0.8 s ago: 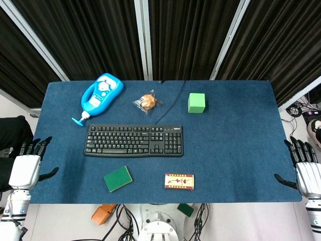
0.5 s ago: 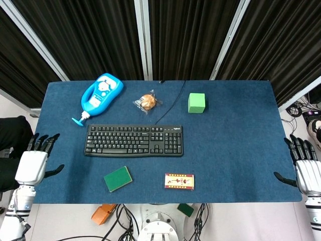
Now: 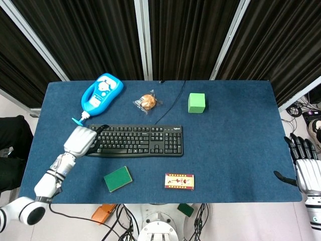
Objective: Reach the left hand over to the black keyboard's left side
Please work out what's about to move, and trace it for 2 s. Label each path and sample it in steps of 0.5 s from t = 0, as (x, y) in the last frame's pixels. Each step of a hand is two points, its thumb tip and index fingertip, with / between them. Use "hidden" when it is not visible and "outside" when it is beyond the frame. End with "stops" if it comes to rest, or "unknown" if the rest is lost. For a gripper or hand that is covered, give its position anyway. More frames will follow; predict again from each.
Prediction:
left robot hand: (99, 141)/(108, 127) (119, 136)/(126, 126) (119, 134)/(125, 124) (112, 134)/(117, 121) (88, 135)/(88, 113)
right robot hand: (274, 172)/(285, 137) (277, 173)/(288, 138) (278, 172)/(289, 138) (279, 172)/(290, 138) (280, 173)/(292, 139)

